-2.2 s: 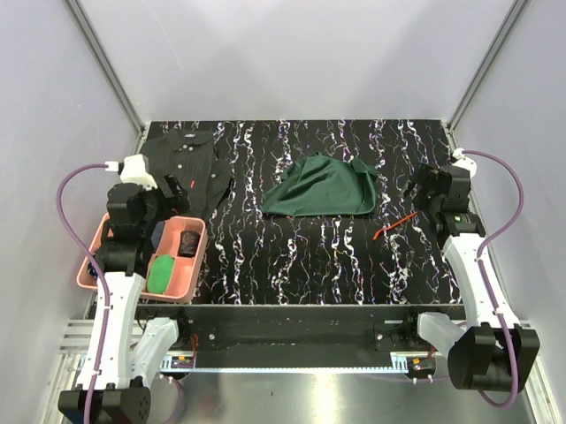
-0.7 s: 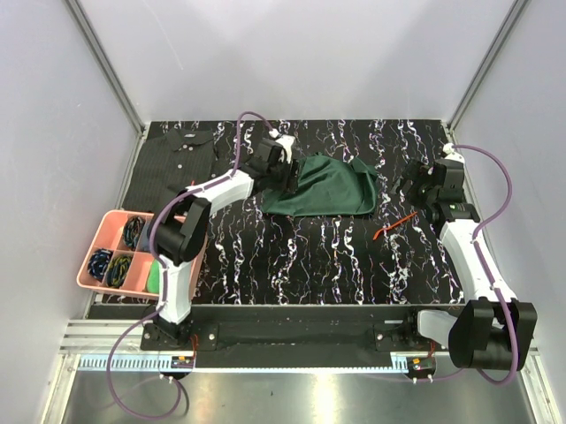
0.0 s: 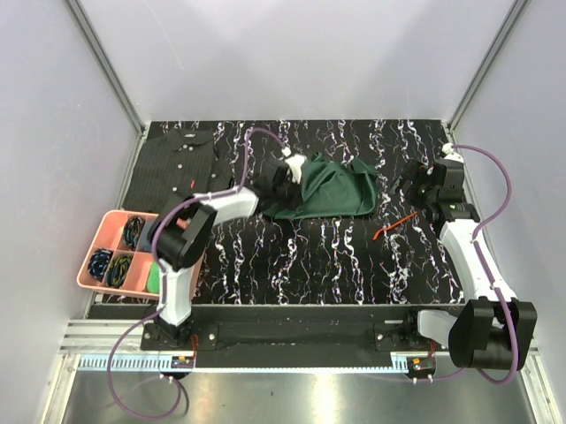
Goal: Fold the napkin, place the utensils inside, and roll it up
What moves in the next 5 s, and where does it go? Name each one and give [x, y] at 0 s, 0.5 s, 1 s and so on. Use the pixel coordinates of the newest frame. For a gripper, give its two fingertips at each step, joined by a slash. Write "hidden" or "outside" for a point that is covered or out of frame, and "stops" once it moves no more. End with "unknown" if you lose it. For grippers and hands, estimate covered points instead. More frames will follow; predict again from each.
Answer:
dark green napkin: [323, 189] [329, 217] [330, 227] [330, 227] stops
left gripper: [300, 201]/[294, 208] [319, 262]/[310, 269] [321, 278]/[311, 286] [314, 271]/[304, 280] [307, 264]/[298, 273] [300, 257]/[291, 266] [293, 250]/[284, 260] [286, 243]/[277, 253] [279, 236]/[270, 246] [272, 229]/[263, 239] [265, 222]/[256, 233]
right gripper: [394, 190]/[406, 201] [358, 199]/[369, 209] [346, 202]/[355, 211] [345, 202]/[354, 210] [345, 202]/[353, 210] [345, 202]/[353, 209] [345, 202]/[352, 209] stops

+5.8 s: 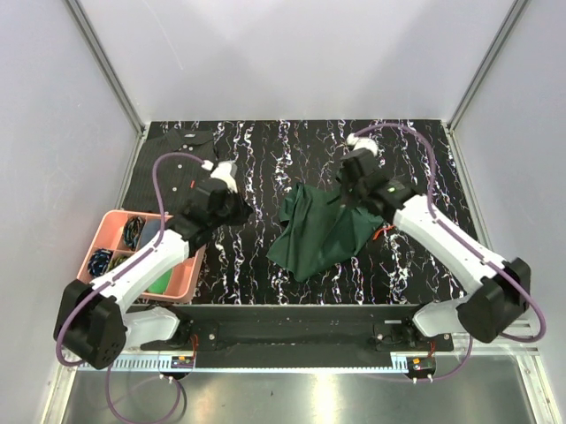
dark green napkin: [325, 226] [330, 219] [333, 222] [334, 222] [335, 221] [334, 210] [339, 190] [342, 174] [336, 170] [329, 166] [324, 179]
left gripper: [253, 210]/[245, 222] [279, 228]/[272, 236] [293, 235]/[286, 245] [292, 245]/[284, 254] [287, 242]/[282, 248] [277, 201]/[274, 205] [255, 149]/[253, 154] [235, 108]/[234, 113] [227, 110]/[225, 114] [218, 112]/[217, 116] [221, 120]/[216, 126]
right gripper: [343, 202]/[348, 206] [389, 196]/[392, 201] [390, 210]/[394, 214] [390, 210]/[393, 215] [389, 205]/[393, 209] [396, 172]/[399, 176] [426, 124]/[426, 130] [452, 85]/[449, 92] [456, 83]/[454, 90] [461, 82]/[459, 88] [436, 96]/[438, 100]

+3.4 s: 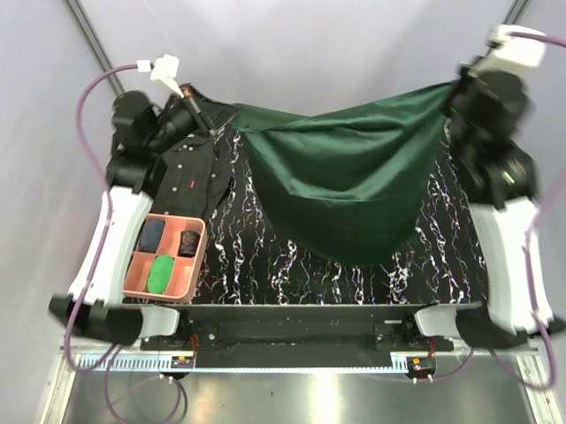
dark green napkin: [343, 175] [337, 171] [331, 167] [325, 171] [321, 213] stops
left gripper: [237, 108]/[235, 112] [228, 110]/[227, 114] [220, 112]/[218, 116] [216, 116]/[213, 121] [239, 135]/[226, 145] [238, 137]/[223, 149] [233, 160]/[217, 171] [229, 179]/[214, 187] stops
right gripper: [451, 85]/[448, 92] [455, 84]/[453, 90] [460, 82]/[458, 88] [450, 88]/[451, 93] [374, 127]/[386, 131] [368, 136]/[383, 141] [385, 202]/[400, 212] [395, 232]/[408, 243] [402, 250]/[411, 262] [407, 260]/[412, 268] [389, 232]/[393, 237]

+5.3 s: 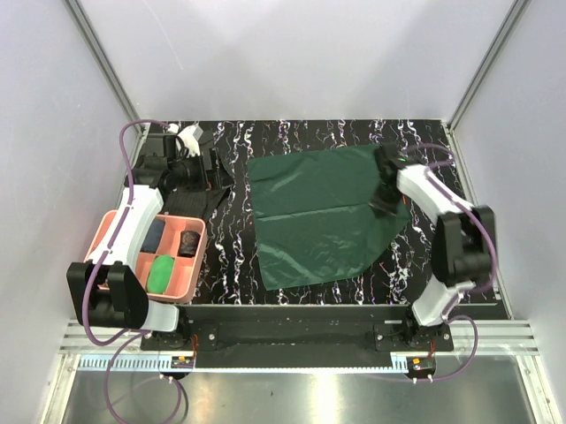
dark green napkin: [323, 213] [312, 206] [304, 201] [299, 197] stops
right gripper: [371, 205]/[376, 209] [306, 181]/[311, 185] [276, 169]/[280, 173] [258, 162]/[263, 166] [255, 158]/[259, 163] [255, 159]/[259, 164] [254, 159]/[261, 166] [255, 152]/[265, 162] [324, 133]/[334, 144] [393, 147]/[405, 156] [394, 175]/[403, 181]

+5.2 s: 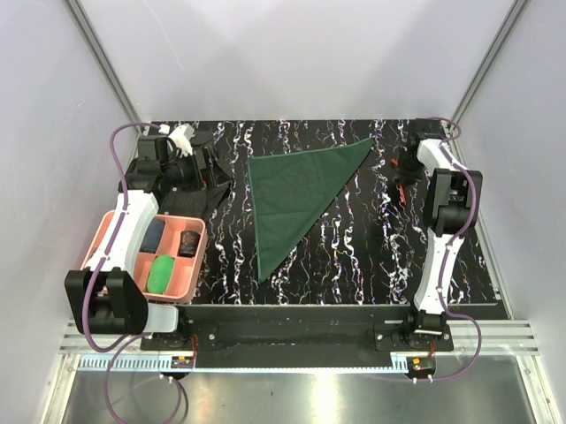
orange plastic fork: [399, 182] [381, 189] [341, 180] [320, 178] [317, 181] [318, 182] [311, 194] [310, 198] [311, 197] [310, 194] [308, 193]
left gripper: [231, 180]/[216, 188] [246, 183]/[233, 191] [292, 195]/[284, 202] [317, 195]/[311, 202] [320, 192]/[314, 197] [318, 193]/[313, 196] [309, 202]/[305, 206] [307, 206]/[302, 210] [310, 204]/[303, 208] [314, 202]/[300, 202] [306, 184]/[293, 187]
right gripper: [396, 179]/[402, 183] [380, 185]/[384, 190] [339, 181]/[342, 185] [318, 181]/[320, 185] [315, 183]/[317, 189] [315, 184]/[318, 192] [336, 178]/[349, 192] [346, 177]/[363, 193] [345, 179]/[362, 195] [348, 178]/[364, 194] [369, 161]/[379, 176]

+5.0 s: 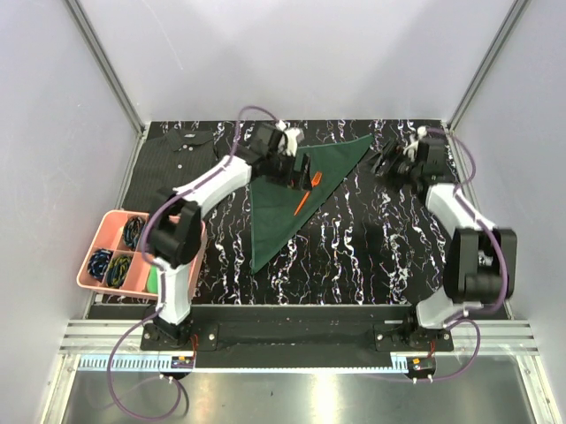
dark green napkin: [296, 189] [296, 189] [296, 189] [296, 189] [296, 189] [296, 190] [296, 190] [294, 191] [289, 194] [285, 196] [283, 198]
left gripper: [312, 187]/[299, 189] [251, 154]/[237, 166] [239, 165]/[226, 173] [236, 166]/[223, 174] [235, 165]/[221, 173] [234, 165]/[221, 173] [236, 166]/[222, 174] [238, 166]/[224, 175] stops
right gripper: [368, 163]/[378, 179] [376, 136]/[385, 150] [370, 138]/[378, 148] [370, 137]/[377, 146] [371, 138]/[376, 145] [371, 139]/[375, 144] [373, 138]/[375, 141] [362, 139]/[364, 143] [326, 160]/[329, 164] [302, 178]/[305, 182] [290, 193]/[292, 197]

